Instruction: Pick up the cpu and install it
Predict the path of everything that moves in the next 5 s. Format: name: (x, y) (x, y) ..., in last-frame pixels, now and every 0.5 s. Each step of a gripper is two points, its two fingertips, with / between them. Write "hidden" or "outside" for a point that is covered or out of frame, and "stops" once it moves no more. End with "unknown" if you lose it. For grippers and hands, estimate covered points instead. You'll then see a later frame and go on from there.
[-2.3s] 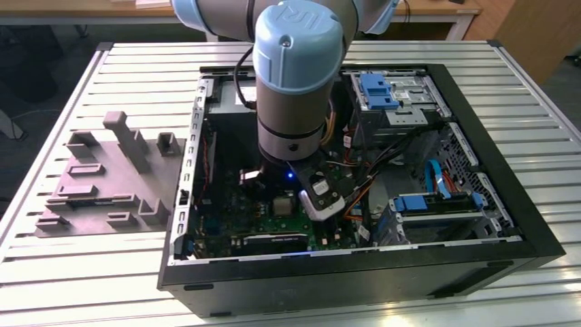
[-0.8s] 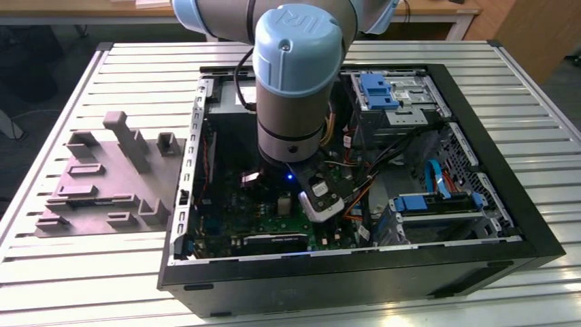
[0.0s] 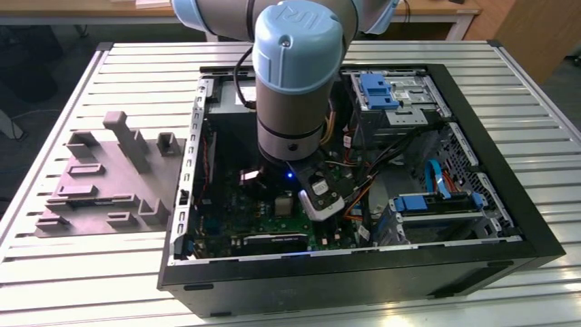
gripper: (297, 211)/(277, 212) (296, 208)/(277, 209) (295, 206)/(278, 207) (290, 206)/(283, 206) (287, 206)/(286, 206) (286, 206)/(286, 206) (286, 206)/(286, 206) (286, 206)/(286, 206) (286, 200)/(286, 200) (286, 194)/(286, 194) (287, 191)/(286, 191)

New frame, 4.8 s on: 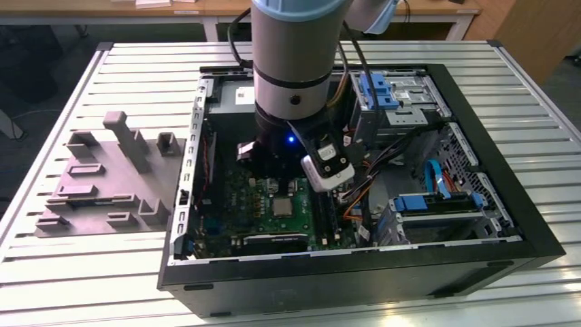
gripper: (286, 191)/(286, 191) (287, 191)/(287, 191) (292, 191)/(291, 191) (299, 192)/(299, 192) (304, 187)/(304, 187) (304, 182)/(304, 182) (302, 184)/(302, 184) (301, 185)/(301, 186) (301, 185)/(301, 185) (301, 186)/(300, 186) (305, 182)/(305, 182)

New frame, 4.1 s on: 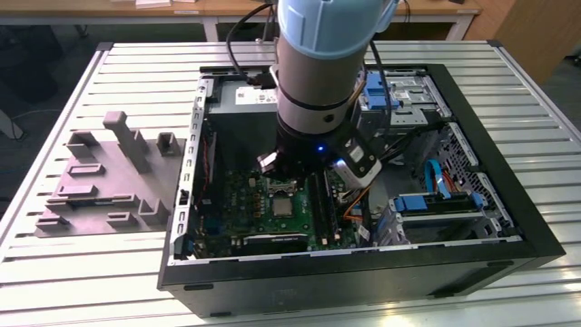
gripper: (302, 185)/(301, 185) (301, 186)/(300, 186) (307, 181)/(306, 182) (309, 178)/(309, 178) (310, 172)/(310, 172) (308, 172)/(308, 172) (307, 174)/(306, 175) (306, 172)/(306, 172) (305, 167)/(305, 168) stops

